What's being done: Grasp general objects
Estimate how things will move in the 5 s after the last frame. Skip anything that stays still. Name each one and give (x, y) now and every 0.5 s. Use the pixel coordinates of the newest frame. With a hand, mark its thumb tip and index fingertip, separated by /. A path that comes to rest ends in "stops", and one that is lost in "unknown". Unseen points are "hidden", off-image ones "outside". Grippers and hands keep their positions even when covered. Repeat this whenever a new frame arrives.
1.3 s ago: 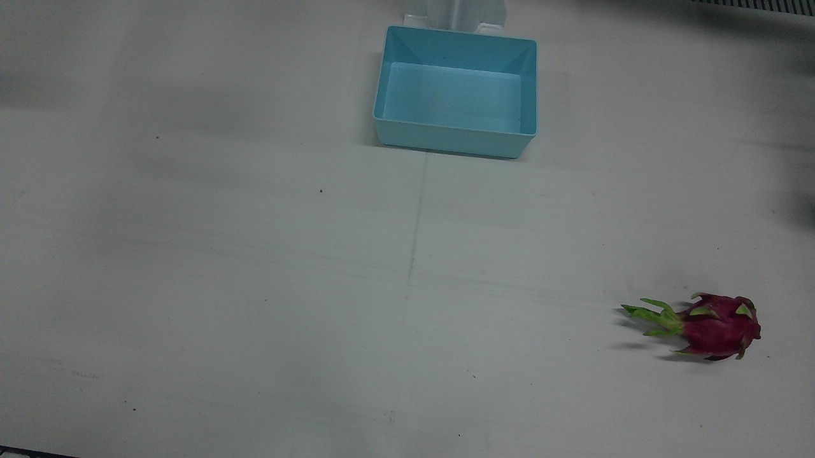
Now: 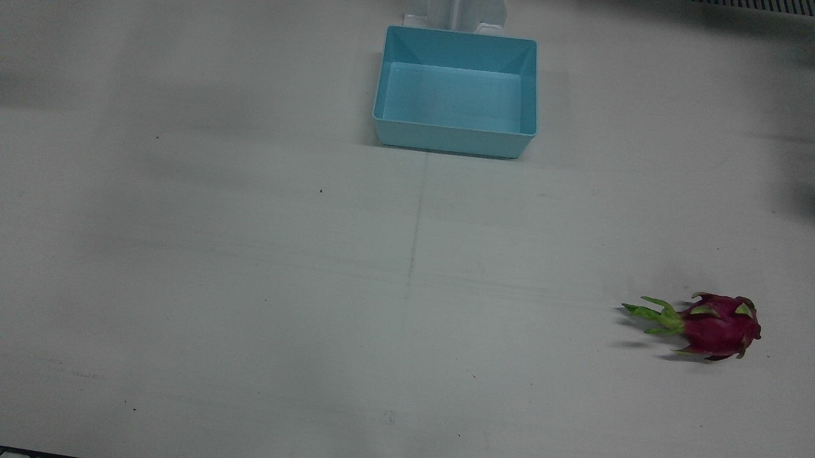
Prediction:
five-fingered robot hand: outside outside outside outside outside outside outside (728, 261)/(735, 324) (724, 268)/(725, 340) (715, 281)/(708, 370) (708, 281)/(705, 380)

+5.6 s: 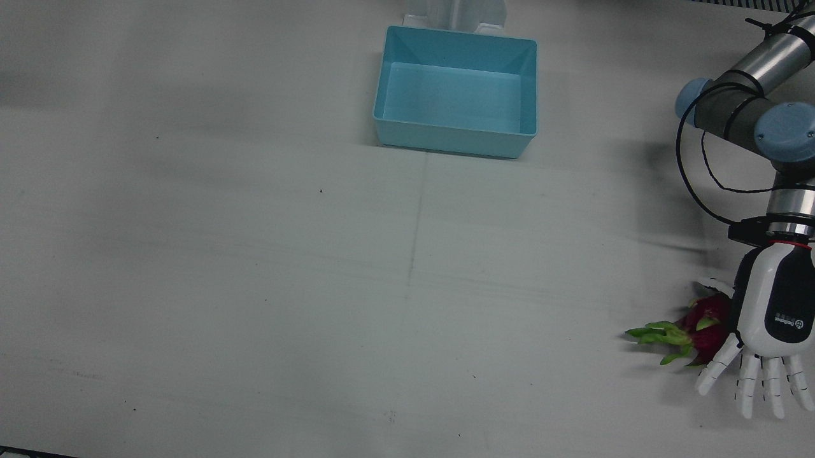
dragon fruit: (704, 331) (700, 332) (698, 334) (699, 335) (700, 336) (702, 337) (705, 337) (704, 309) (702, 271) (633, 212) (546, 146)
five-fingered robot hand: (699, 280)/(702, 391) (695, 283)/(694, 396) (690, 285)/(689, 396) (687, 287)/(691, 386) (683, 288)/(693, 376) (681, 289)/(698, 371) (680, 289)/(709, 373) (677, 261)/(710, 349) (672, 223)/(708, 314) (622, 171)/(630, 248) (560, 115)/(531, 175)

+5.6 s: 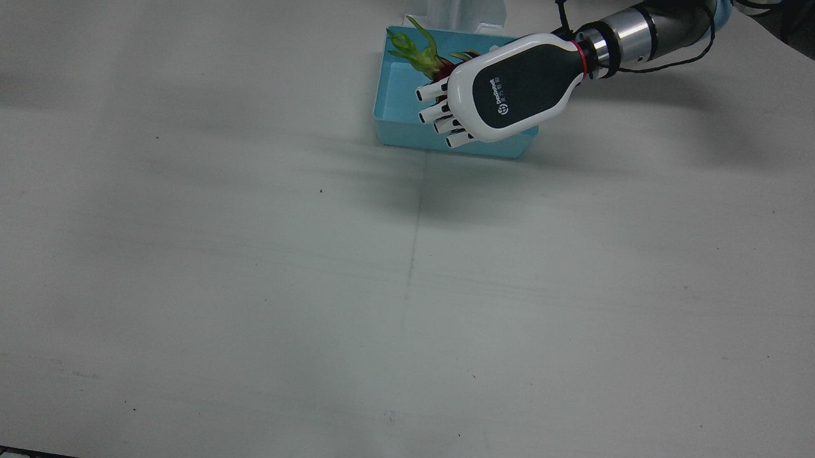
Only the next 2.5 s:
five-fingered robot hand: (492, 53)/(422, 94) (481, 45)/(413, 77) (470, 37)/(404, 61) (459, 32)/(392, 52) (448, 34)/(374, 58) (441, 34)/(363, 62)

